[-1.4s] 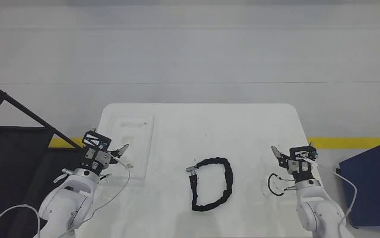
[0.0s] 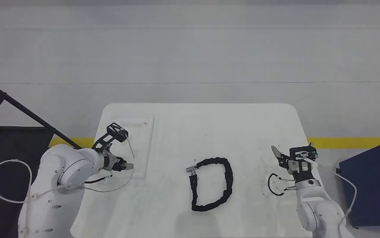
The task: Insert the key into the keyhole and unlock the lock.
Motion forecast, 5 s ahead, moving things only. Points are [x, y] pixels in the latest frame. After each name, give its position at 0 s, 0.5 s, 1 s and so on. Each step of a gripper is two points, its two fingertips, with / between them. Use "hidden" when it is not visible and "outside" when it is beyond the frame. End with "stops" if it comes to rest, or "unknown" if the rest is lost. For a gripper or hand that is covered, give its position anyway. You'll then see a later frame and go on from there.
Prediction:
small silver key: [129, 166] [129, 166] [129, 166] [129, 166] [130, 165] [128, 164] [125, 165] [122, 165] [131, 163] [140, 162] [149, 161]
white foam tray: [128, 147] [128, 147] [128, 147] [128, 147] [128, 146] [126, 145] [123, 144] stops
robot's left gripper: [108, 148]/[135, 168] [117, 164]/[141, 183] [118, 168]/[140, 182] [127, 165]/[138, 171] [131, 168]/[131, 168] [119, 161]/[120, 162] [112, 163]/[112, 163] [122, 167]/[122, 167] [126, 161]/[126, 161] [132, 153]/[133, 154] [148, 160]/[149, 160]

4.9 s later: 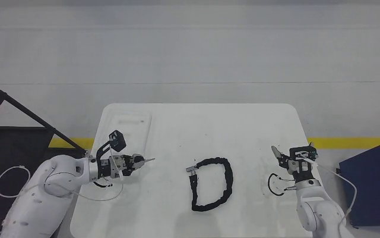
small silver key: [147, 160] [157, 164] [150, 161] [134, 155] [129, 152] stops
robot's left gripper: [146, 162]/[146, 162] [156, 159]/[156, 160] [150, 166]/[150, 166] [125, 154]/[125, 155] stops
robot's right gripper: [270, 147]/[309, 142] [270, 147]/[309, 142] [270, 147]/[309, 142] [269, 148]/[307, 141] [246, 148]/[280, 130] [236, 152]/[267, 131] [242, 149]/[271, 121] [221, 146]/[232, 106] [213, 161]/[204, 127] [205, 164]/[206, 129] [205, 158]/[212, 124]

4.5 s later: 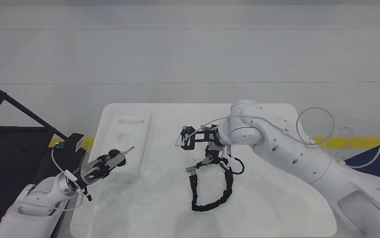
black sleeved chain lock: [210, 183] [210, 183] [210, 183] [210, 183] [210, 183] [211, 183] [210, 181] [206, 176] [205, 171] [206, 172] [194, 174]
robot's right gripper: [205, 164]/[206, 129] [205, 158]/[212, 124] [209, 169]/[214, 136] [208, 166]/[211, 147] [208, 170]/[210, 153] [208, 172]/[210, 159] [206, 159]/[207, 158] [202, 151]/[202, 150] [203, 149]/[203, 148] [204, 155]/[204, 154] [194, 161]/[194, 160]

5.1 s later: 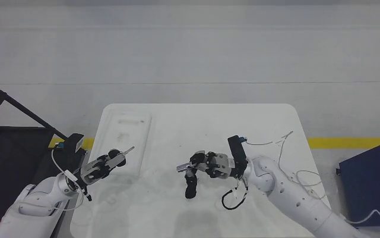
small silver key: [128, 151] [128, 151] [128, 150] [136, 147] [153, 150] [167, 168] [164, 171] [161, 173] [162, 171] [165, 169] [167, 168]
black sleeved chain lock: [191, 174] [190, 168] [194, 159] [194, 166] [193, 167] [189, 172] [189, 168] [188, 175] stops
robot's left gripper: [125, 155]/[125, 155] [125, 155]/[125, 155] [125, 155]/[125, 155] [132, 145]/[132, 145] [153, 153]/[153, 153] [165, 168]/[166, 168] [162, 171]/[162, 172] [159, 173]/[159, 173] [160, 172]/[160, 173] [163, 169]/[163, 170] [164, 168]/[164, 169]
robot's right gripper: [190, 161]/[190, 160] [187, 154]/[187, 153] [195, 144]/[194, 143] [192, 150]/[192, 149] [192, 150]/[192, 149] [187, 156]/[187, 155] [187, 153]/[187, 153] [185, 159]/[185, 159] stops

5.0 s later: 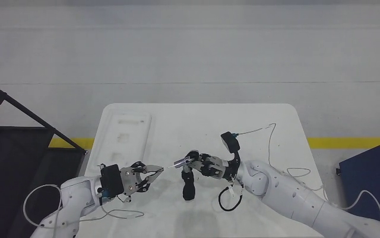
small silver key: [167, 168] [169, 169] [172, 170] [174, 170] [178, 170] [181, 170] [184, 172] [187, 175] [189, 174] [188, 168] [183, 162]
black sleeved chain lock: [188, 175] [189, 174] [190, 174] [191, 174] [192, 175] [194, 176] [192, 180] [193, 183] [193, 181] [196, 177] [198, 173]
robot's left gripper: [164, 168]/[164, 169] [167, 169]/[167, 169] [170, 168]/[171, 169] [173, 170]/[173, 170] [175, 170]/[175, 170] [179, 170]/[180, 171] [182, 171]/[182, 171] [186, 175]/[186, 175] [187, 174]/[187, 175] [186, 167]/[186, 167] [181, 163]/[181, 163]
robot's right gripper: [185, 159]/[185, 159] [185, 159]/[185, 159] [185, 159]/[185, 159] [185, 159]/[185, 159] [185, 159]/[185, 159] [184, 160]/[184, 160] [179, 164]/[179, 164] [175, 168]/[175, 168] [173, 168]/[173, 168] [180, 158]/[180, 157] [185, 152]/[186, 151]

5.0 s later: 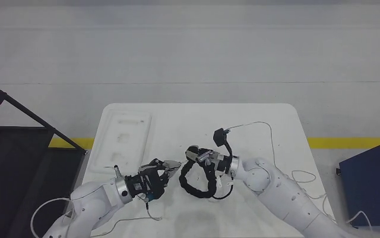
small silver key: [183, 162] [157, 149] [149, 149] [137, 146] [134, 146] stops
black sleeved chain lock: [198, 173] [210, 165] [214, 160] [212, 158] [212, 158] [212, 158] [212, 158] [212, 158] [211, 157] hidden hidden
robot's left gripper: [181, 163]/[181, 163] [157, 150]/[157, 150] [147, 150]/[147, 150] [137, 147]/[137, 148] [134, 146]/[134, 147] stops
robot's right gripper: [185, 152]/[186, 151] [215, 137]/[215, 136] [218, 138]/[219, 138] [206, 141]/[206, 140] [206, 150]/[207, 121] [205, 148]/[199, 116] [211, 134]/[197, 106] [206, 145]/[190, 118] [207, 149]/[190, 124] [198, 146]/[191, 135] [197, 148]/[191, 139]

